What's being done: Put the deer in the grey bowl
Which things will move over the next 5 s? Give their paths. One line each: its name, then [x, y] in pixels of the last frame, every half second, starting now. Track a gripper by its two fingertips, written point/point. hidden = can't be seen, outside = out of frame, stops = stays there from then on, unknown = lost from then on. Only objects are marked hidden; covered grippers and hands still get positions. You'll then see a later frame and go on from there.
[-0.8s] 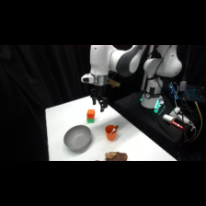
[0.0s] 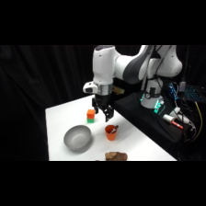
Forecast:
brown plush deer: [109, 165] [109, 165] [109, 165] [109, 165] [109, 165] [106, 163] [94, 155] [78, 144] [75, 135] [75, 133] [77, 135]
black robot gripper: [97, 114]/[107, 122] [98, 131]/[109, 140] [99, 147]/[112, 159] [100, 159]/[114, 171] outside outside [95, 149]/[99, 153] [81, 135]/[86, 140] [77, 128]/[81, 132] [79, 128]/[83, 131] [79, 129]/[86, 135]

